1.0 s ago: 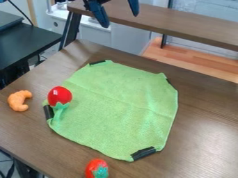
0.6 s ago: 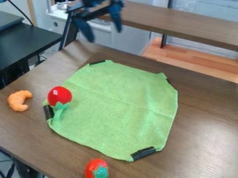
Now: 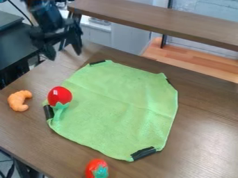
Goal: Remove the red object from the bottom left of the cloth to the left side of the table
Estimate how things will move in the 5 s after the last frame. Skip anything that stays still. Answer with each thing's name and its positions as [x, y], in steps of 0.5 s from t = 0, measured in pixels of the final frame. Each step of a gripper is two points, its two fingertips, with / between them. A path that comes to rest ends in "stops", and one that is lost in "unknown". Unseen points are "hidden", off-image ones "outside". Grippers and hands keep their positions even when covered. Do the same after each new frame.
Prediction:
red toy fruit with long green stem: [59, 100] [59, 100] [59, 100] [61, 99] [65, 97] [75, 93] [70, 76] [56, 60] [39, 50] [38, 61] [44, 68]
green cloth with black taped corners: [115, 109] [115, 109] [115, 109] [115, 109] [116, 109] [121, 110] [124, 107] [120, 110] stops
black robot gripper: [53, 59]/[79, 55] [44, 82]/[70, 79] [42, 95]/[67, 92] [45, 102]/[70, 99] [52, 103]/[73, 99] [62, 97]/[83, 95] [58, 80]/[79, 77] [44, 64]/[65, 59] [26, 54]/[47, 48] [26, 66]/[46, 60] [32, 72]/[52, 67]

